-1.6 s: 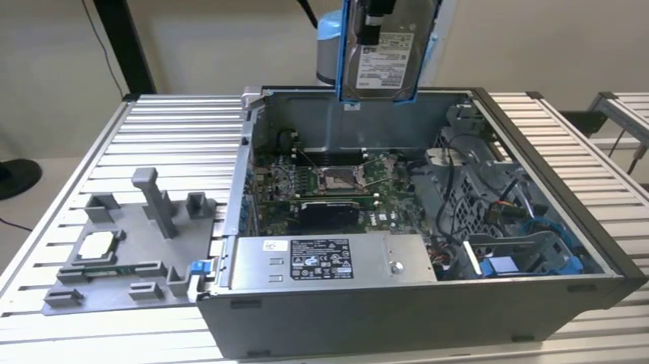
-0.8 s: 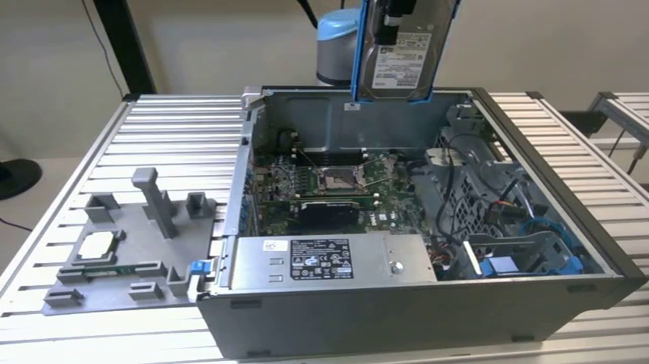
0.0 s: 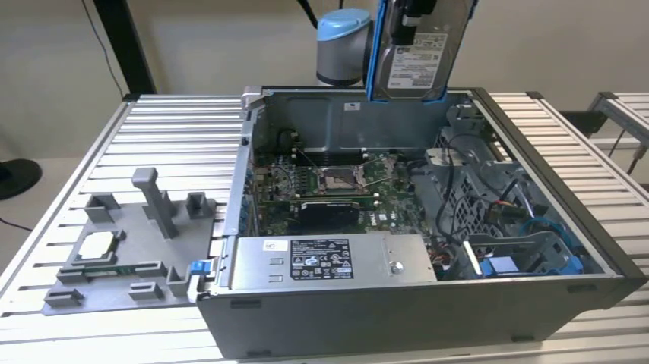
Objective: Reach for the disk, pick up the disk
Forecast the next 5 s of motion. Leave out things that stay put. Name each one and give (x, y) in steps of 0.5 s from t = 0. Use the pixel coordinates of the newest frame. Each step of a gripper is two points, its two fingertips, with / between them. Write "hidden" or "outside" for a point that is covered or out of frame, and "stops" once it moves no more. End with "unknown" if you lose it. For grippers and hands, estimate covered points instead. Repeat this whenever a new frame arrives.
hard disk in blue caddy: (423, 39) (433, 39) (443, 39) (451, 39) (460, 39) (468, 39) (472, 39) (473, 40) (473, 40) (475, 42) (477, 44)
gripper: (411, 40)/(411, 40) (421, 41)/(421, 41) (431, 41)/(431, 41) (440, 41)/(440, 41) (449, 41)/(449, 41) (457, 41)/(457, 41) (459, 41)/(459, 41) (459, 41)/(459, 41) (459, 42)/(459, 42) (461, 44)/(461, 44) (463, 46)/(463, 46)

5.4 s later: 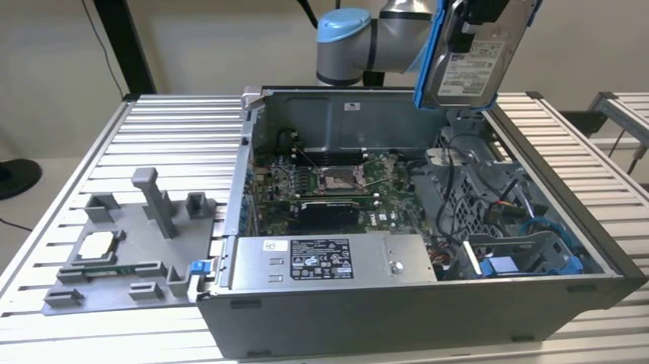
hard disk in blue caddy: (479, 45) (481, 48) (483, 50) (485, 54) (487, 56) (489, 59) (491, 62) (492, 64) (494, 66) (495, 68) (497, 71)
gripper: (464, 48)/(464, 48) (466, 50)/(466, 50) (467, 53)/(467, 53) (469, 56)/(469, 56) (471, 59)/(471, 59) (473, 61)/(473, 61) (475, 64)/(475, 64) (477, 67)/(477, 67) (478, 70)/(478, 70) (480, 72)/(480, 72) (481, 75)/(481, 75)

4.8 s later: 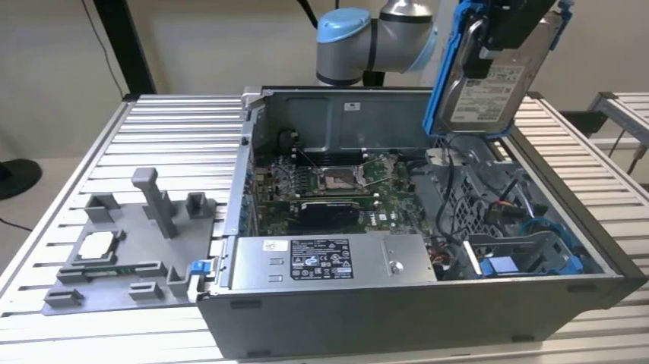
hard disk in blue caddy: (496, 70) (498, 73) (501, 77) (505, 82) (509, 86) (513, 91) (517, 96) (521, 100) (525, 103) (530, 107) (536, 114)
gripper: (480, 74)/(480, 74) (482, 78)/(482, 78) (485, 82)/(485, 82) (488, 86)/(488, 86) (492, 91)/(492, 91) (496, 97)/(496, 97) (499, 101)/(499, 101) (503, 105)/(503, 105) (506, 110)/(506, 110) (510, 114)/(510, 114) (514, 120)/(514, 120)

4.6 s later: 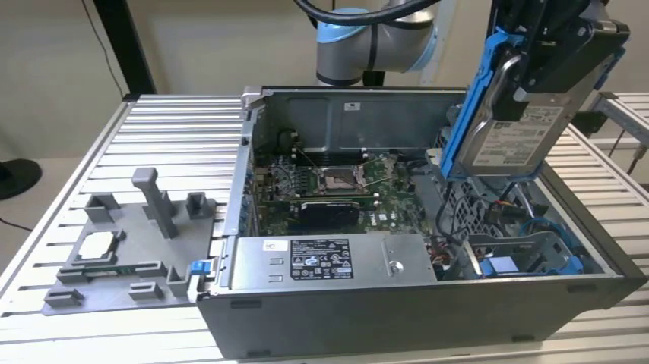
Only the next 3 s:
hard disk in blue caddy: (530, 108) (538, 115) (545, 123) (553, 130) (567, 139) (580, 145) (589, 149)
gripper: (510, 115)/(510, 115) (515, 121)/(515, 121) (524, 130)/(524, 130) (536, 139)/(536, 139) (550, 147)/(550, 147) (564, 153)/(564, 153) (569, 156)/(569, 156)

